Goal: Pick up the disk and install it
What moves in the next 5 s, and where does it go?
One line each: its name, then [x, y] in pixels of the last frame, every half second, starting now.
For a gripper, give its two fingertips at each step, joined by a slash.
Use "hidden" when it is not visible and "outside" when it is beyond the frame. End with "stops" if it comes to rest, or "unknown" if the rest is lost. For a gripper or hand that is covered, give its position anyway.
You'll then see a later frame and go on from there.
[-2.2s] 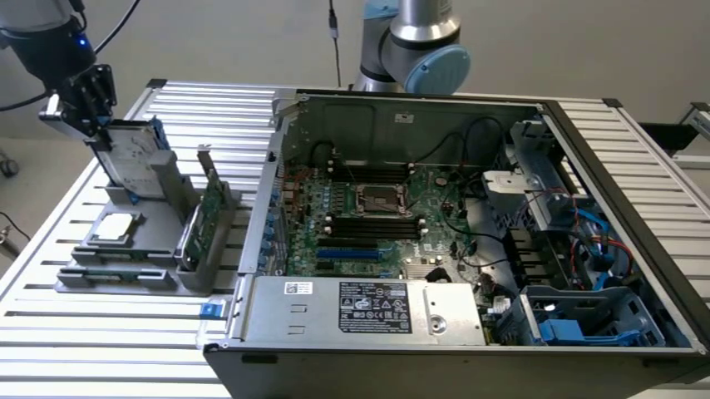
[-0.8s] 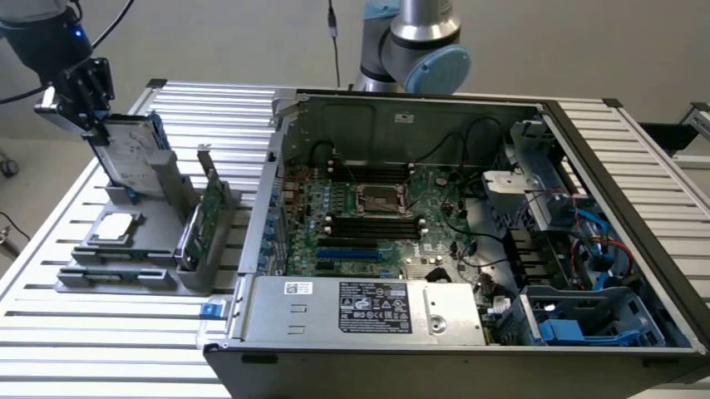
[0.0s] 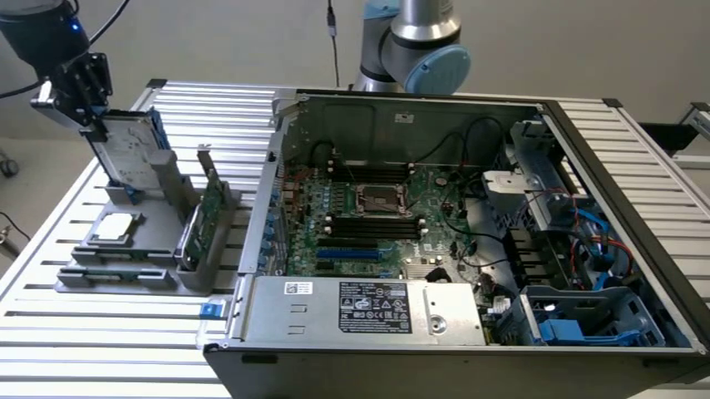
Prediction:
hard disk in blue caddy: [133, 153] [130, 148] [127, 143] [123, 137] [118, 127] [112, 115] [108, 105] [106, 97] [107, 91] [109, 86] [114, 83]
gripper: [111, 134]/[105, 145] [108, 129]/[102, 140] [105, 122]/[98, 133] [101, 117]/[95, 127] [96, 106]/[88, 116] [88, 93]/[81, 103] [83, 82]/[74, 92] [80, 73]/[71, 83] [78, 68]/[70, 78] [80, 64]/[72, 74] [88, 61]/[80, 71]

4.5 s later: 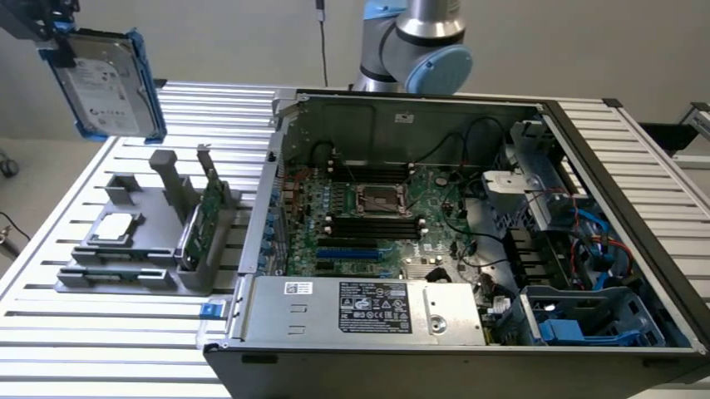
hard disk in blue caddy: [109, 86] [114, 83] [122, 79] [132, 73] [141, 68] [150, 63] [161, 58] [174, 56] [188, 56] [200, 56] [211, 58]
gripper: [80, 64]/[72, 74] [88, 61]/[80, 71] [96, 56]/[89, 66] [105, 50]/[98, 60] [115, 45]/[108, 55] [124, 38]/[118, 48] [135, 33]/[129, 43] [149, 28]/[143, 38] [162, 26]/[156, 36] [174, 26]/[169, 36] [187, 27]/[182, 38]

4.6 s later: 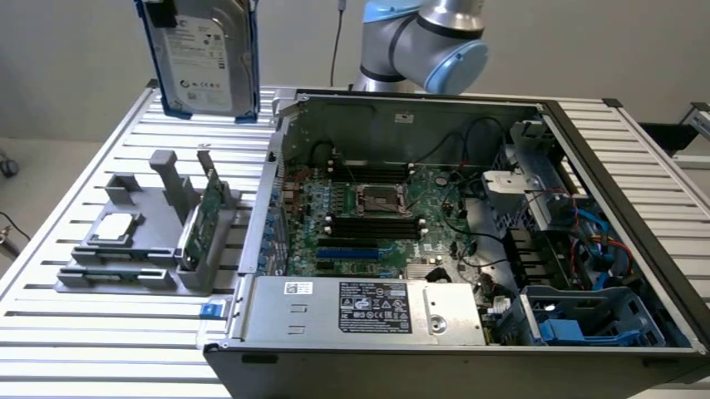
hard disk in blue caddy: [203, 57] [213, 58] [222, 59] [232, 61] [242, 63] [253, 66] [263, 69] [272, 72] stops
gripper: [177, 26]/[171, 36] [189, 28]/[184, 38] [197, 30]/[193, 41] [206, 31]/[202, 42] [217, 34]/[213, 45] [229, 38]/[226, 49] [239, 40]/[236, 51] [249, 44]/[246, 55] stops

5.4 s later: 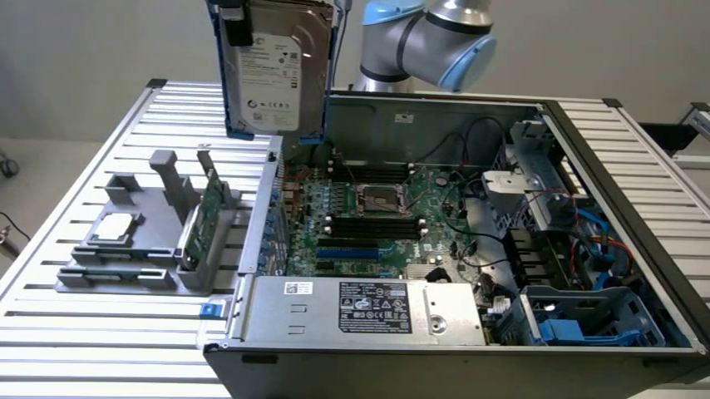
hard disk in blue caddy: [273, 73] [283, 75] [293, 77] [303, 82] [317, 88] [337, 94] [360, 100] [384, 105] [411, 111] [436, 117] [459, 124]
gripper: [250, 44]/[248, 56] [258, 44]/[257, 56] [267, 46]/[266, 58] [276, 53]/[275, 66] [286, 61]/[286, 74] [303, 67]/[304, 80] [328, 71]/[329, 85] [354, 75]/[356, 90] [380, 81]/[384, 96] [406, 87]/[411, 102] [428, 94]/[435, 111]

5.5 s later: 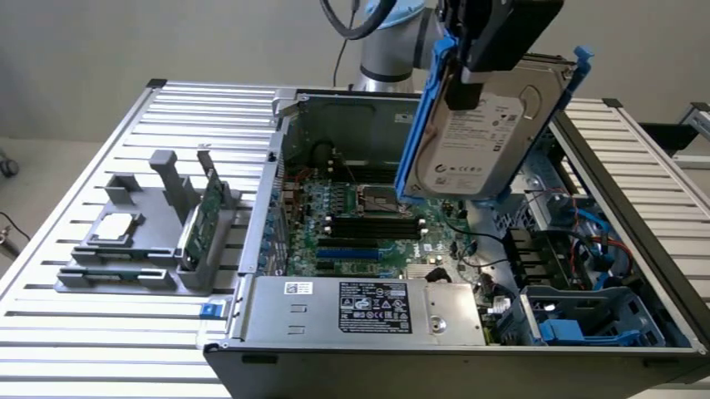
hard disk in blue caddy: [480, 132] [503, 141] [523, 153] [544, 167] [567, 182] [590, 196] [616, 210] [630, 218] [640, 224] [651, 230] [661, 236]
gripper: [450, 103]/[459, 120] [471, 112]/[480, 130] [491, 123]/[502, 142] [508, 136]/[521, 156] [526, 150]/[540, 173] [547, 165]/[563, 189] [575, 177]/[593, 202] [607, 185]/[627, 212] [635, 192]/[656, 218] [637, 199]/[657, 225] [633, 205]/[652, 231]

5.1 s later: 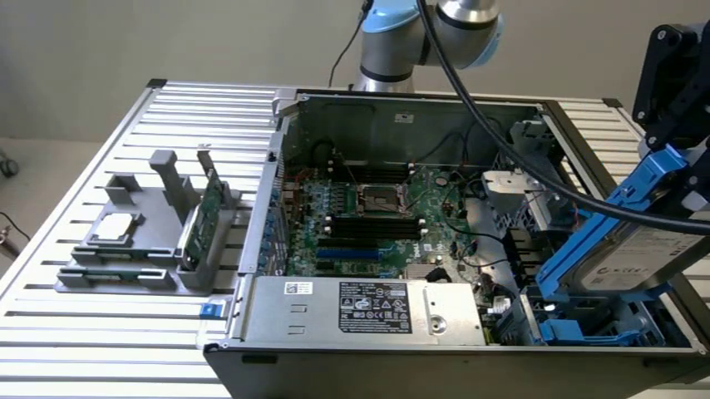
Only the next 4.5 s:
hard disk in blue caddy: [663, 237] [664, 240] [664, 241] [662, 243] [657, 246] [651, 249] [646, 252] [642, 255] [638, 258] [633, 261]
gripper: [632, 206]/[652, 232] [635, 209]/[655, 234] [636, 211]/[655, 237] [634, 212]/[653, 237] [630, 214]/[648, 239] [627, 218]/[644, 243] [620, 219]/[637, 244] [616, 224]/[632, 249] [613, 228]/[629, 252] [608, 230]/[623, 254]

